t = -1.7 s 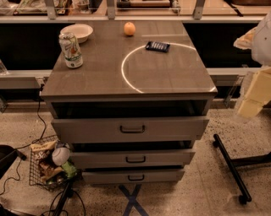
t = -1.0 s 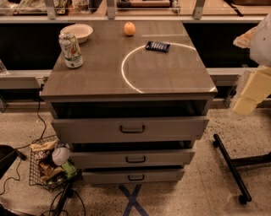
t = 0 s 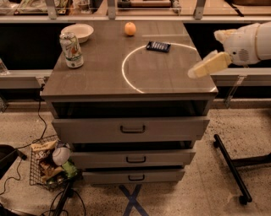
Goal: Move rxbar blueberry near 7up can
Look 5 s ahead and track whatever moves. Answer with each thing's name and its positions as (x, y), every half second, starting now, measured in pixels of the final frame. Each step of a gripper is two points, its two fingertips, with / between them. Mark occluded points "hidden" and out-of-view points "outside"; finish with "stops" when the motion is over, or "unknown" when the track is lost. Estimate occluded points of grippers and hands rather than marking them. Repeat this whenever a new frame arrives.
robot gripper: (190, 74)/(215, 34) (184, 67)/(211, 32) (178, 63)/(205, 32) (174, 62)/(199, 33) (172, 59)/(196, 32) (170, 56)/(194, 31) (167, 54)/(191, 30) (164, 52)/(188, 30) (161, 51)/(184, 32) (157, 52)/(180, 34) (154, 53)/(177, 37)

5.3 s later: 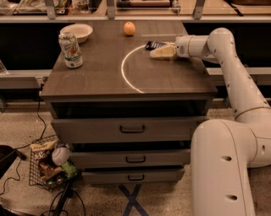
dark blue snack bar: (158, 47) (156, 47) (155, 46) (154, 47) (153, 47) (153, 45) (156, 39) (155, 35) (149, 34) (142, 37) (133, 42)
robot gripper: (152, 54)/(175, 38) (153, 51)/(172, 40) (155, 49)/(163, 41) (154, 49)/(161, 42) (153, 49)/(160, 43) (154, 48)/(160, 41) (157, 41)/(165, 33) (156, 36)/(163, 28) (150, 36)/(158, 27) (143, 39)/(150, 29) (134, 45)/(140, 34)

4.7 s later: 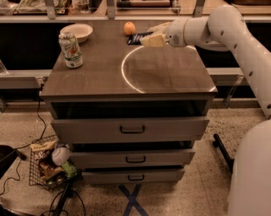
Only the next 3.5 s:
dark blue snack bar: (140, 38) (129, 44) (116, 50) (106, 57) (98, 61) (97, 61) (100, 66) (103, 71)
robot gripper: (141, 41)/(148, 30) (130, 47)/(136, 35) (117, 53)/(122, 41) (107, 59)/(113, 47) (100, 63)/(104, 51) (98, 64)/(102, 52) (97, 66)/(104, 49) (96, 68)/(107, 46)

